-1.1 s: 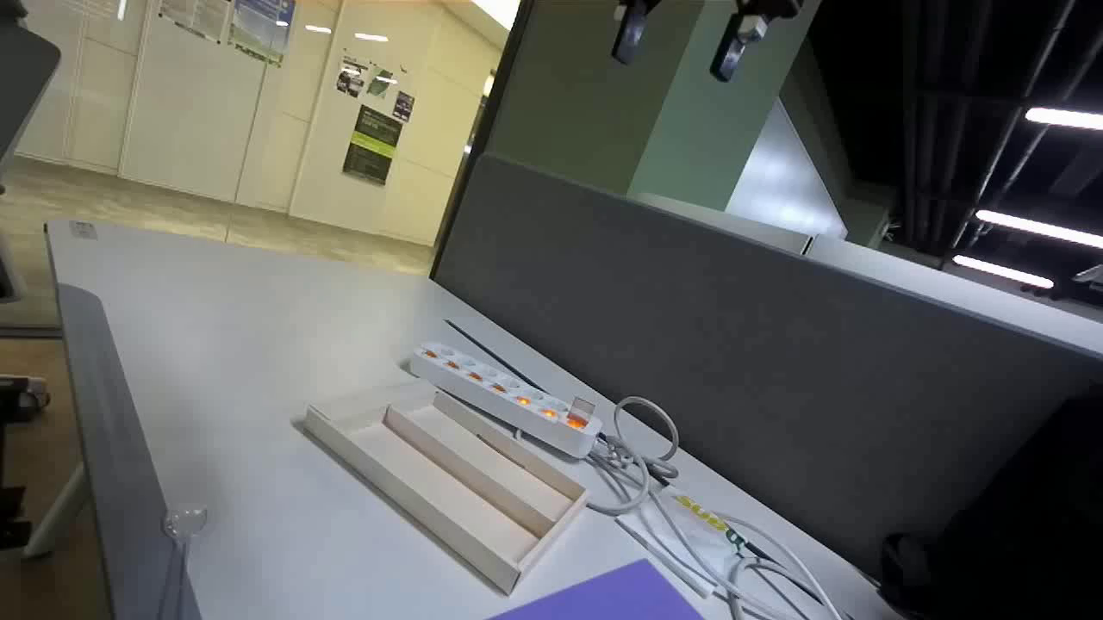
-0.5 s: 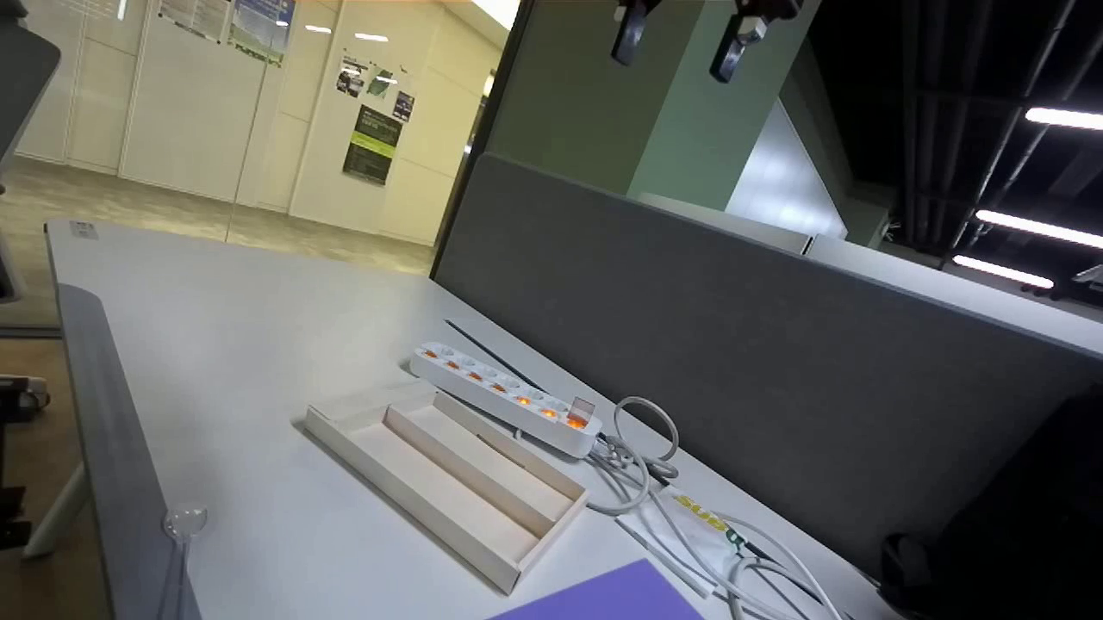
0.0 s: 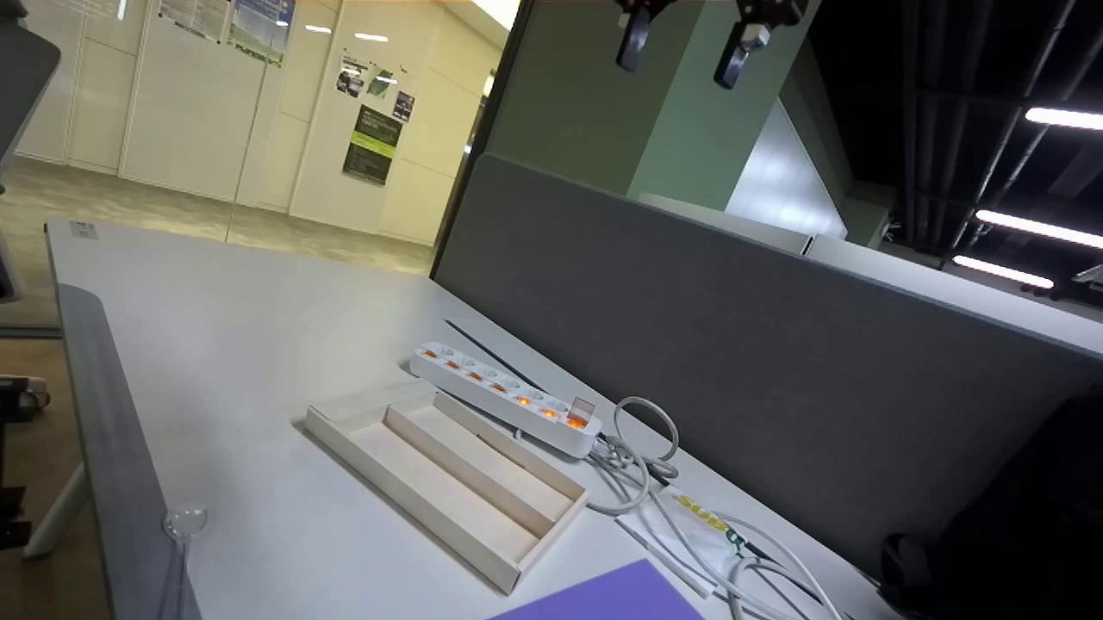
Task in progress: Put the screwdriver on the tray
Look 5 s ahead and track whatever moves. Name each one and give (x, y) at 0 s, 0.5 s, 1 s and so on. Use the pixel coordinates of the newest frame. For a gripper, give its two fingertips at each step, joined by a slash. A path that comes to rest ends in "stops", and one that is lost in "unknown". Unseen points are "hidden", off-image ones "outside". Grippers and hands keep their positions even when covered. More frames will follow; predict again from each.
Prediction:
gripper: (723, 84)/(632, 69) (763, 196)/(671, 169) (821, 332)/(709, 306) (821, 375)/(708, 350) (750, 439)/(648, 388) (803, 557)/(673, 504) outside/(643, 582) outside/(625, 599) outside/(602, 612) outside outside

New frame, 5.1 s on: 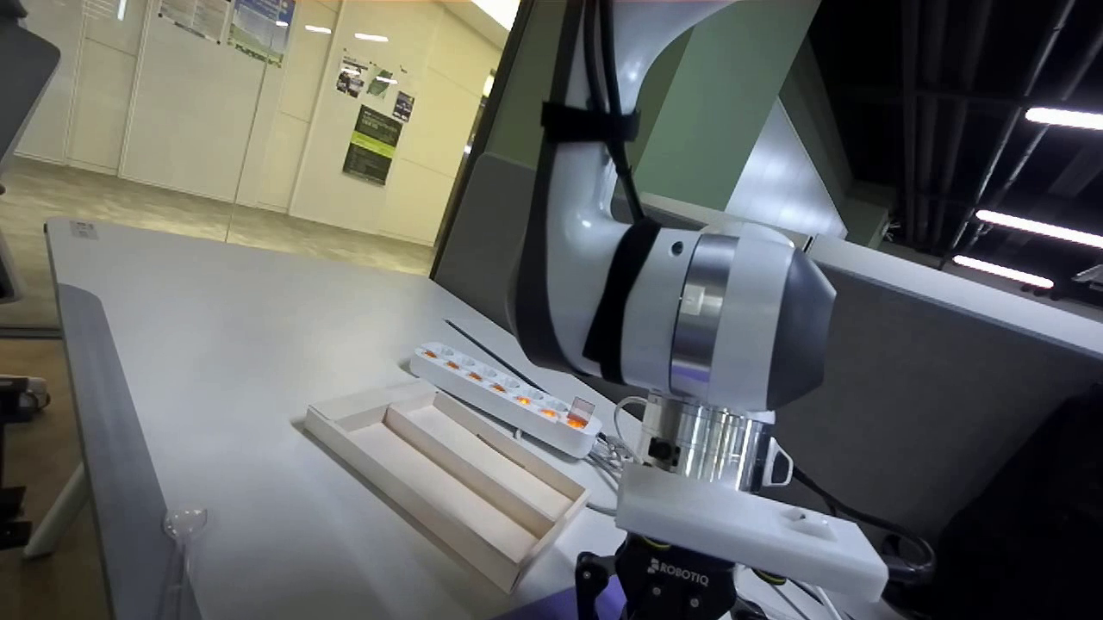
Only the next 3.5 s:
clear-handled screwdriver: hidden hidden (607, 506) (582, 496) (541, 479) (527, 482) (522, 488) (519, 496)
gripper: outside outside (635, 580)/(615, 576) (591, 468)/(573, 464) (555, 478)/(540, 472) (545, 479)/(533, 471) (542, 487)/(531, 478) (540, 502)/(529, 492)

